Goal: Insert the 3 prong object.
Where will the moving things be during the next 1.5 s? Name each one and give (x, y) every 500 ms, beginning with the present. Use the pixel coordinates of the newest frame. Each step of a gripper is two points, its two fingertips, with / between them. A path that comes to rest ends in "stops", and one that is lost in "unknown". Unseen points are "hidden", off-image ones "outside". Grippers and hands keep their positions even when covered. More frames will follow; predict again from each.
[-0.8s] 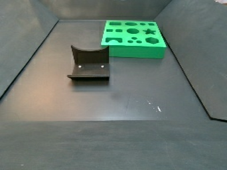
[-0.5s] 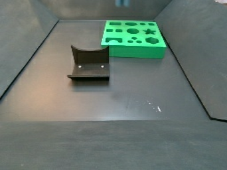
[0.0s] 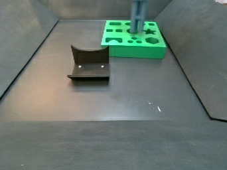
blue three-prong object: (138, 12) (140, 17) (136, 18) (139, 22)
robot gripper: outside (131, 8)/(155, 9) (126, 8)/(150, 9) (128, 17)/(151, 19)

